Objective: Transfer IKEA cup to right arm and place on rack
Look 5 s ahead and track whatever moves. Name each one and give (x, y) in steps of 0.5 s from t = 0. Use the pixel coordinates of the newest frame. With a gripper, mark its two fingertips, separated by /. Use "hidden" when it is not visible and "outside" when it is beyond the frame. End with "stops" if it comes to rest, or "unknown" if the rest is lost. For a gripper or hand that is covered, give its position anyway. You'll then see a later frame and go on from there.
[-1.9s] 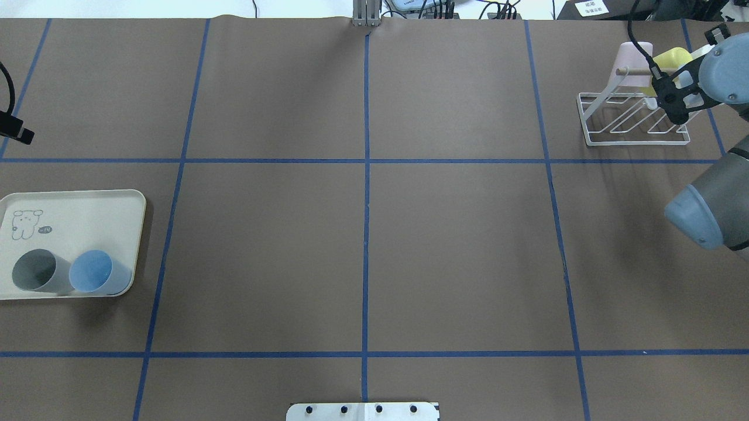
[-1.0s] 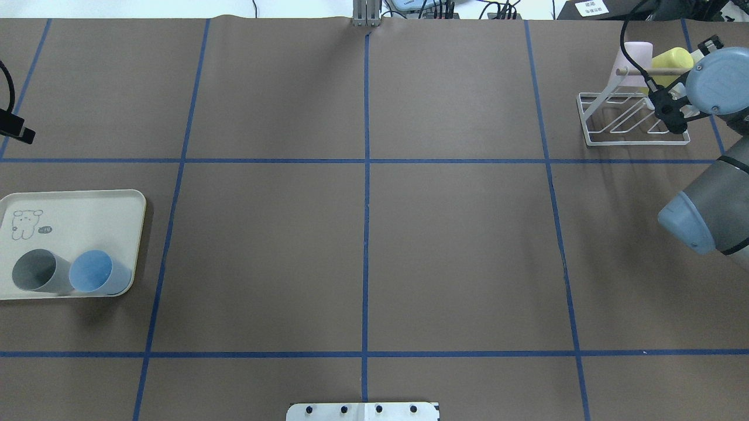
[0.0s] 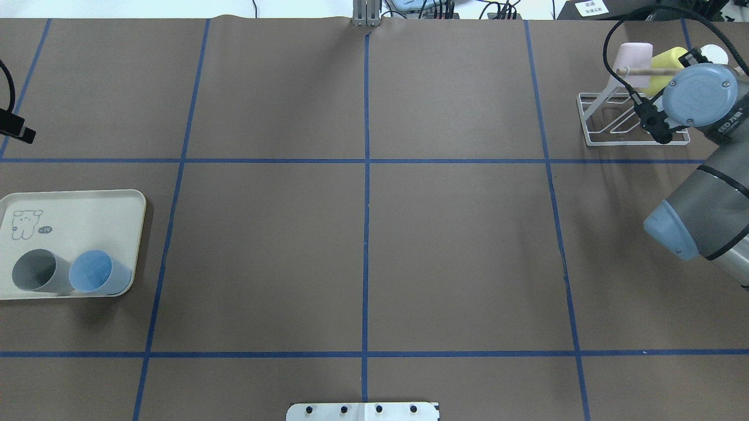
grey cup: (43, 271) (43, 271) (43, 271) (43, 271) (43, 271) (43, 271) (43, 271) (43, 271) (43, 271) (38, 261) (32, 221)
robot's left gripper: outside/(28, 137) outside/(28, 137) outside/(27, 135) outside/(28, 133) outside outside outside/(17, 253) outside/(33, 266) (12, 260)/(37, 267) (30, 263)/(31, 264) (0, 220)/(1, 220)
robot's right gripper: (732, 100)/(706, 67) (712, 86)/(685, 48) (647, 103)/(643, 54) (552, 117)/(579, 72) (463, 137)/(498, 102) (421, 156)/(458, 120) (416, 161)/(453, 125) (416, 161)/(453, 124) (417, 162)/(454, 125) (416, 164)/(453, 127) (406, 168)/(442, 131)

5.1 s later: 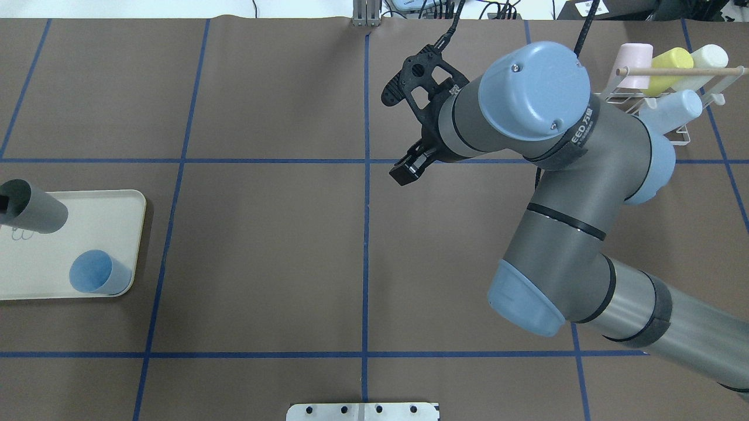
grey cup: (30, 207) (106, 131) (206, 92) (246, 107) (285, 122) (304, 129) (306, 130) (308, 132) stops
robot's left gripper: (4, 202)/(5, 202) (74, 128)/(75, 127) (186, 108)/(187, 107) (262, 139)/(263, 138) (272, 142)/(273, 141) (275, 140)/(276, 139) (279, 143)/(280, 142) stops
robot's right gripper: (401, 168)/(436, 130) (364, 172)/(399, 133) (331, 181)/(365, 140) (316, 183)/(347, 140) (306, 187)/(337, 140) (302, 191)/(332, 140) (299, 188)/(330, 137) (303, 187)/(334, 137) (305, 187)/(335, 137) (301, 181)/(333, 131) (304, 169)/(329, 128)

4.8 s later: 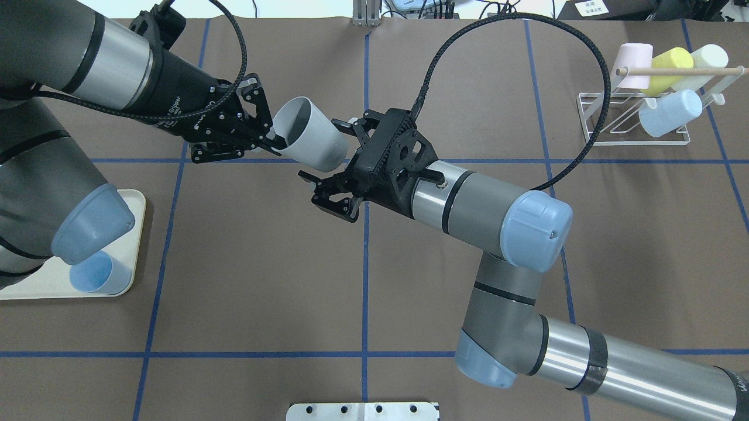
grey cup: (310, 134) (313, 133) (323, 128) (401, 98) (527, 86) (654, 79) hidden hidden hidden hidden hidden
robot's left gripper: (282, 146)/(283, 146) (285, 145)/(287, 143) (246, 152)/(281, 124) (160, 150)/(201, 133) (105, 151)/(145, 145) stops
robot's right gripper: (302, 175)/(332, 127) (307, 166)/(328, 130) (319, 159)/(341, 125) (406, 132)/(429, 98) (534, 116)/(548, 76) (674, 104)/(669, 66) (733, 76)/(713, 45) (732, 63)/(708, 34) (714, 69)/(691, 42) (705, 82)/(682, 56) (693, 91)/(670, 66)

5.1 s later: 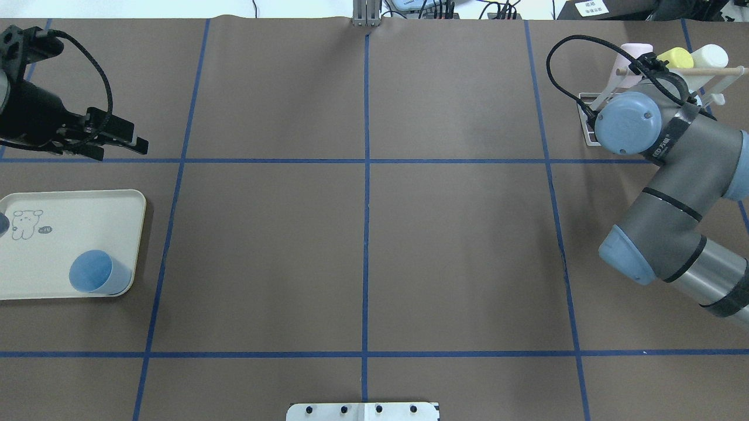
blue cup: (101, 272) (101, 272) (101, 272) (101, 272) (101, 272) (101, 272) (101, 272) (101, 272) (90, 257) (88, 232) (140, 173)
robot's left gripper: (104, 154)/(145, 148) (103, 154)/(144, 148) (80, 159)/(122, 156) (33, 171)/(78, 174) (28, 200)/(73, 208) (36, 237)/(80, 247) (51, 259)/(94, 268) (69, 263)/(90, 268) (80, 265)/(81, 265) (52, 231)/(53, 231) (95, 178)/(96, 178)
robot's right gripper: (692, 94)/(665, 66) (685, 93)/(652, 58) (643, 89)/(622, 45) (578, 122)/(581, 71) (493, 121)/(525, 79) (448, 157)/(483, 123) (439, 168)/(474, 135) (440, 169)/(474, 136) (438, 171)/(473, 138) (431, 174)/(465, 140) (408, 165)/(439, 127)

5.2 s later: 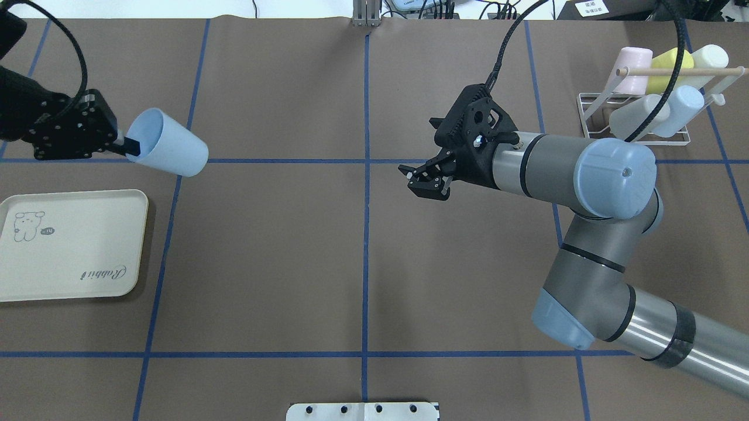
blue cup: (166, 144) (237, 124) (301, 122) (324, 124) (336, 135) (341, 135) (344, 136) (346, 139) (356, 132) (425, 103) (540, 88)
robot's left gripper: (135, 151)/(136, 151) (216, 125)/(217, 124) (269, 133)/(270, 132) (296, 136)/(297, 135) (305, 145)/(306, 144) (311, 146)/(312, 145) (314, 144)/(315, 143) (312, 145)/(322, 136) (279, 149)/(323, 113) (227, 146)/(272, 124) (163, 139)/(211, 134)
robot's right gripper: (402, 168)/(430, 126) (379, 176)/(403, 128) (360, 184)/(385, 132) (348, 187)/(373, 133) (338, 185)/(364, 129) (337, 184)/(363, 129) (337, 182)/(362, 128) (339, 173)/(358, 133) (352, 165)/(371, 127) (425, 138)/(445, 103) (536, 112)/(551, 73)

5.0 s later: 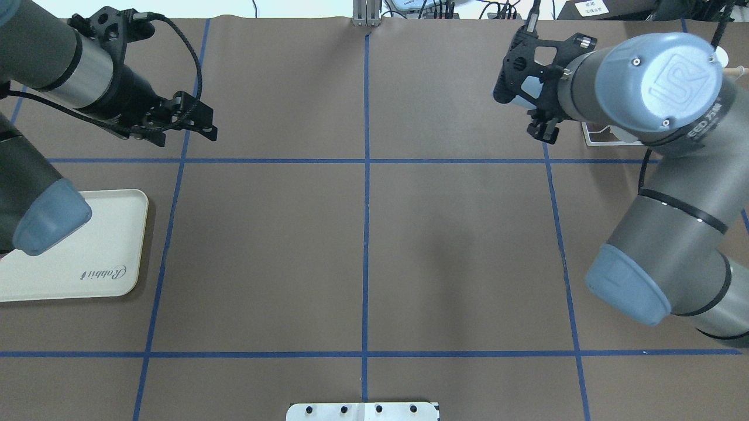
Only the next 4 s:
blue cup: (535, 89) (638, 79) (713, 75) (733, 82) (740, 88) (740, 94) (734, 99) (727, 102) hidden
robot's left gripper: (168, 139)/(215, 133) (76, 138)/(127, 148) (49, 139)/(100, 153) stops
robot's right gripper: (529, 113)/(545, 74) (664, 93)/(664, 52) outside outside outside outside outside outside outside/(739, 64)

